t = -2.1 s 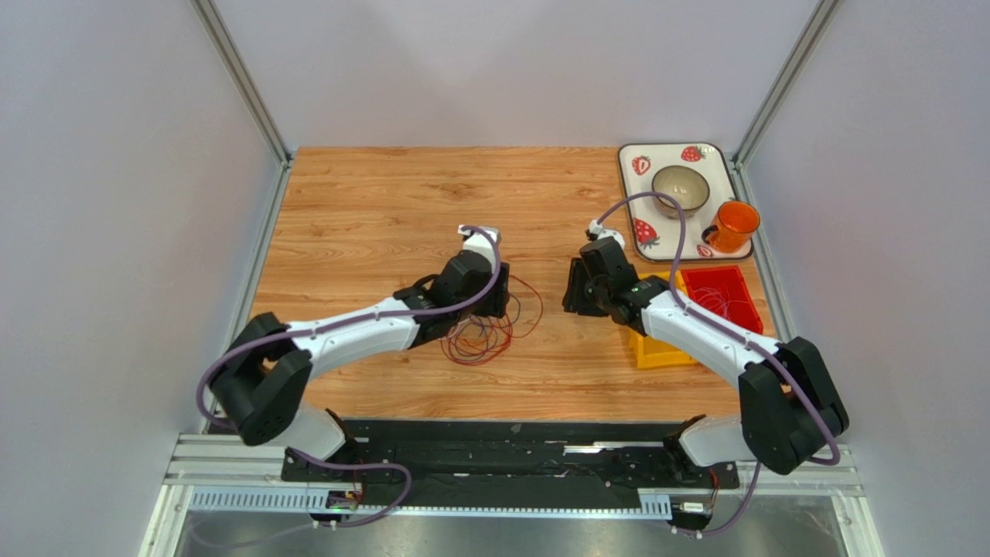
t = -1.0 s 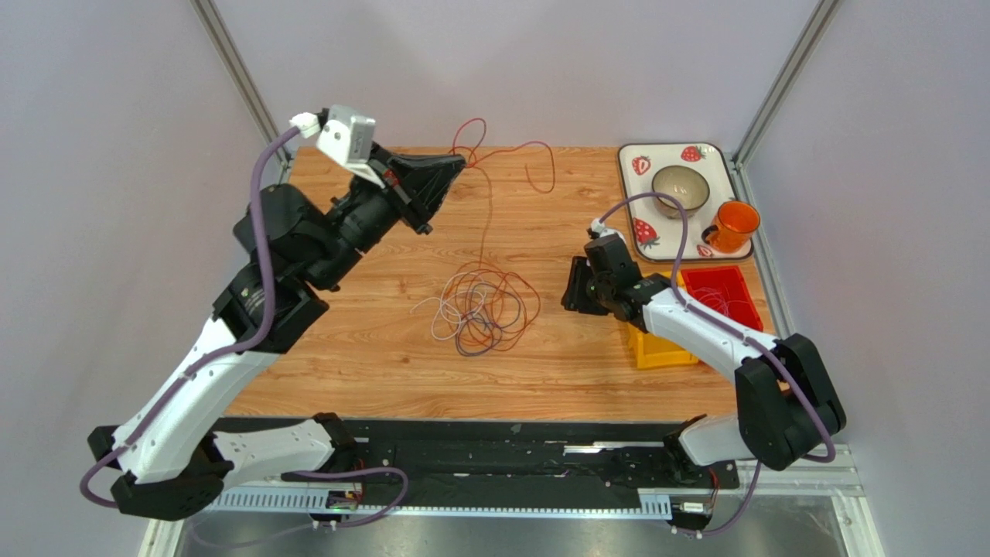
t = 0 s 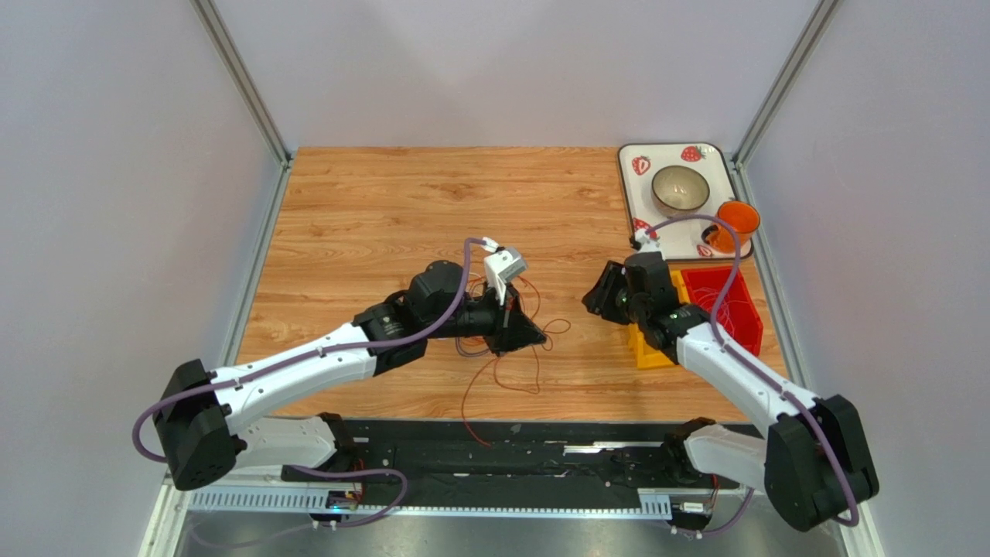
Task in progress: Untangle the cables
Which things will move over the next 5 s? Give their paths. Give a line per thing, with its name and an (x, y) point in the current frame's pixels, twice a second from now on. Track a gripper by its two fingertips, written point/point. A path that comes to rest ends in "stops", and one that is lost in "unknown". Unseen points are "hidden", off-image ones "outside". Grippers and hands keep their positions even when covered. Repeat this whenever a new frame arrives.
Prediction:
bright red cable: (510, 364) (569, 369) (549, 372) (549, 376) (545, 380) (533, 393) (529, 393) (529, 393) (529, 392) (531, 384) (541, 366)
robot's left gripper: (547, 339)/(547, 339) (568, 336)/(568, 336) (554, 343)/(554, 343) (553, 350)/(560, 355) (514, 318)/(525, 325) (471, 339)/(482, 343) stops
robot's right gripper: (585, 299)/(597, 303) (619, 287)/(632, 294) (603, 297)/(619, 302) (585, 317)/(602, 321) (571, 324)/(588, 326) (556, 355)/(579, 352) (561, 380)/(585, 374) (558, 381)/(582, 376) (561, 392)/(574, 389) (563, 387)/(563, 387) (557, 345)/(557, 345)

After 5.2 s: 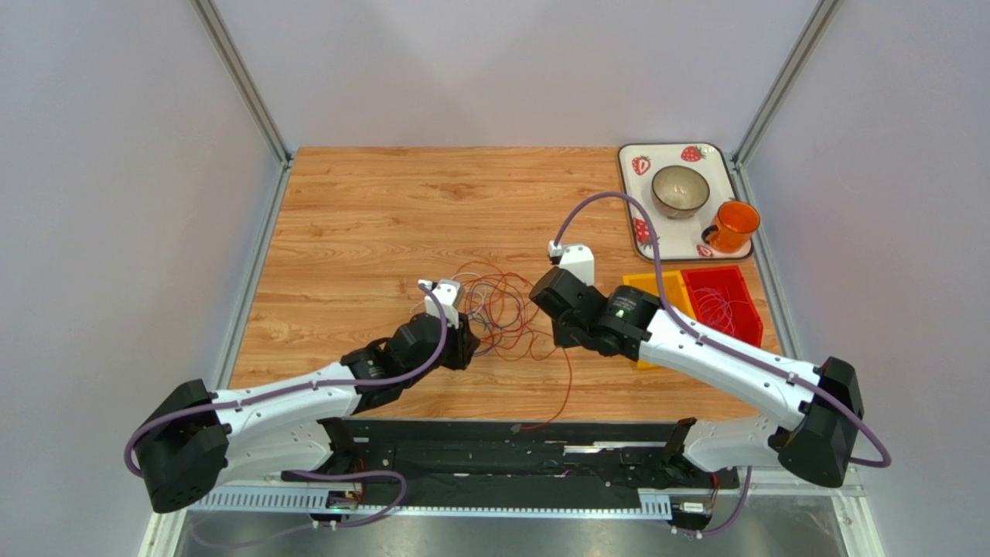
bright red cable: (544, 359) (584, 310) (664, 227) (732, 165) (746, 136) (758, 111) (755, 127) (745, 188) (723, 225) (741, 274) (726, 299)
robot's right gripper: (565, 328)/(565, 328) (633, 267)/(633, 267) (729, 186)/(729, 186) (825, 113)/(825, 113) (844, 60)/(844, 60) (875, 27)/(875, 27) (828, 87)/(828, 87) (789, 128)/(789, 128) (816, 164)/(816, 164) (811, 235)/(811, 235) (780, 302)/(780, 302)

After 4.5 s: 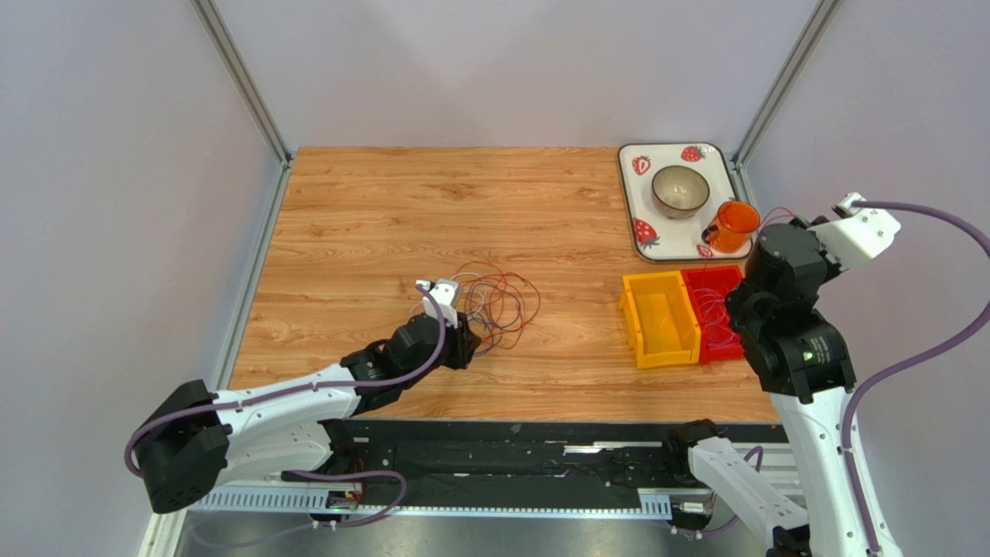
bright red cable: (742, 278) (724, 301) (750, 303) (755, 301) (763, 308) (747, 314) (721, 307) (714, 308) stops
robot's right gripper: (810, 240)/(810, 240) (782, 306)/(782, 306) (827, 305)/(827, 305) (809, 290)/(809, 290) (873, 279)/(873, 279) (812, 305)/(812, 305) (750, 273)/(750, 273) (729, 285)/(729, 285) (724, 320)/(724, 320) (734, 289)/(745, 302) (674, 289)/(688, 297)

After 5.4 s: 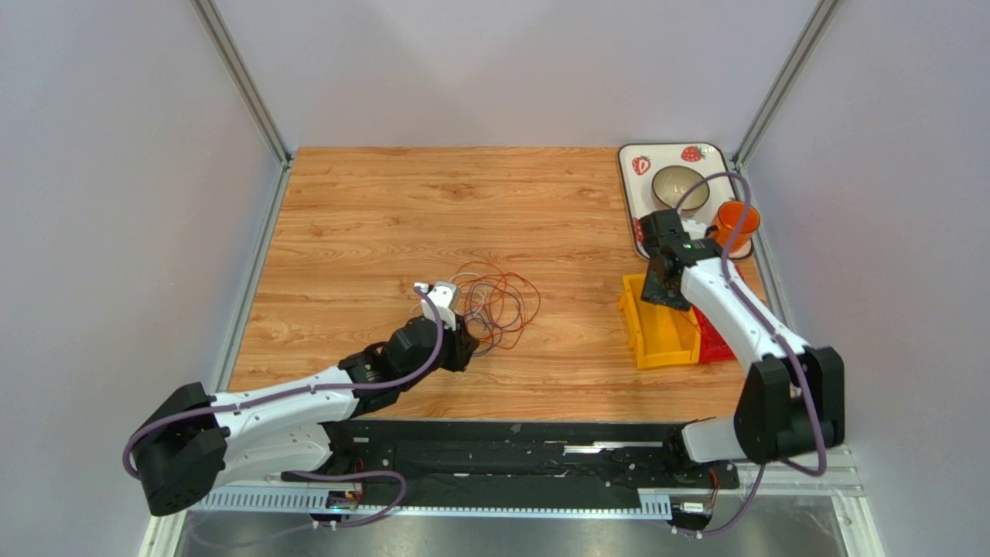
robot's left gripper: (472, 339)/(478, 340) (472, 338)/(478, 340) (471, 338)/(477, 340) (471, 338)/(477, 340) (470, 338)/(477, 339) (470, 338)/(477, 339) (470, 341)/(476, 343) (474, 341)/(479, 342) (473, 338)/(479, 340) (462, 333)/(471, 335) (468, 295)/(491, 297)
robot's right gripper: (659, 302)/(677, 306) (666, 294)/(683, 295) (671, 297)/(684, 297) (673, 301)/(684, 300) (685, 298)/(685, 298) (721, 291)/(721, 291) (713, 307)/(713, 307) (703, 287)/(703, 287) (699, 275)/(714, 282) (628, 256)/(654, 261) (546, 290)/(569, 291)

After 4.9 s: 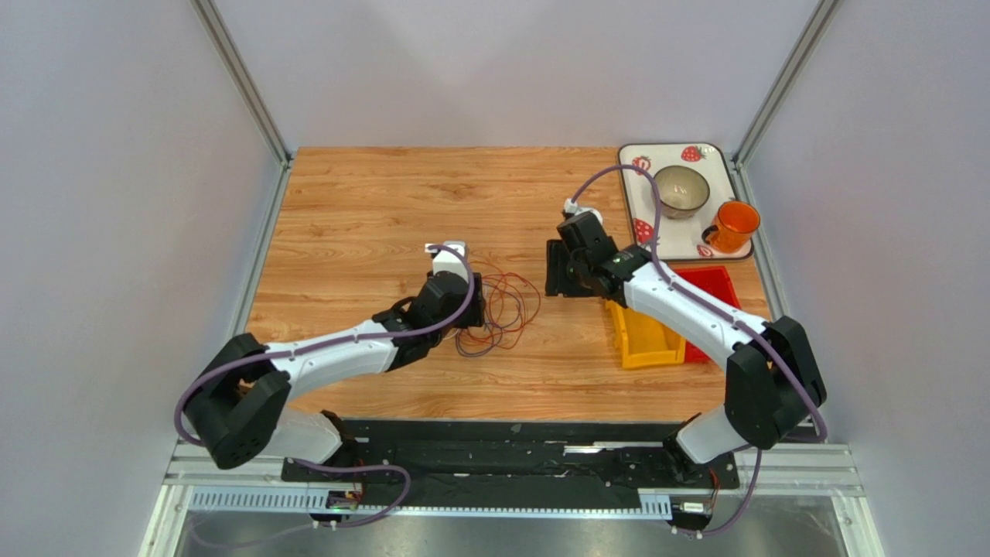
dark red cable: (500, 309) (500, 309) (500, 309) (500, 309) (500, 309) (501, 308) (503, 293) (519, 258) (572, 236) (650, 272) (653, 307)
robot's left gripper: (462, 300)/(484, 302) (450, 297)/(464, 296) stops
robot's right gripper: (550, 286)/(572, 287) (509, 290)/(531, 285) (491, 286)/(512, 280) (496, 290)/(507, 287) (492, 288)/(506, 285) (498, 285)/(498, 285) (507, 269)/(507, 269) (527, 225)/(527, 225) (589, 200)/(589, 200) (673, 247)/(673, 247) (672, 274)/(672, 274)

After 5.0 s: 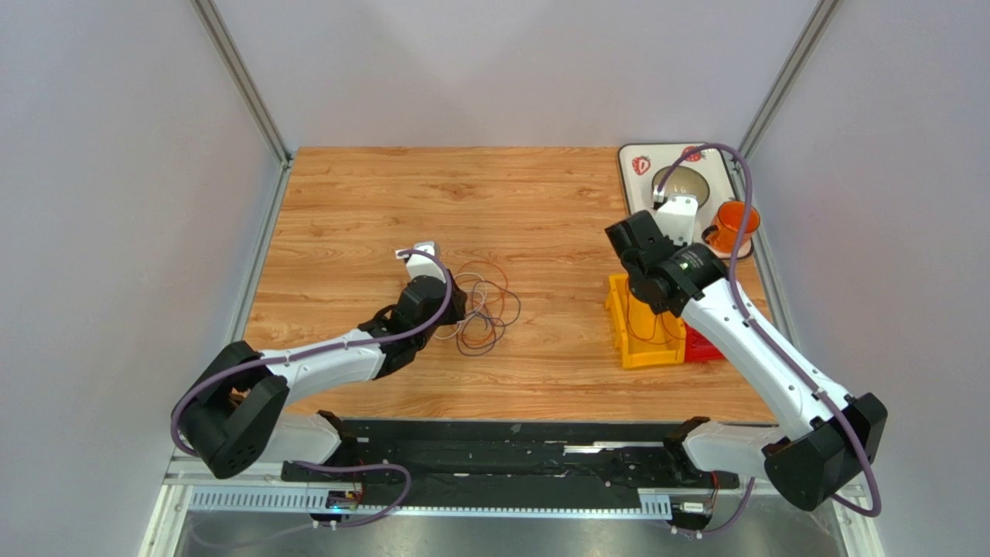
robot's left gripper: (457, 295)/(465, 294) (457, 295)/(465, 294) (457, 295)/(465, 294) (458, 295)/(466, 295) (459, 296)/(466, 295) (459, 296)/(466, 295) (459, 296)/(466, 295) (459, 296)/(466, 295) (459, 296)/(466, 295) (458, 298)/(466, 297) (431, 283)/(462, 275)
robot's right gripper: (670, 276)/(670, 276) (640, 291)/(640, 291) (629, 295)/(629, 295) (642, 295)/(642, 295) (647, 281)/(647, 281) (642, 302)/(642, 302) (625, 270)/(644, 274) (647, 270)/(647, 270) (659, 304)/(659, 304) (648, 291)/(649, 291) (568, 284)/(580, 283)

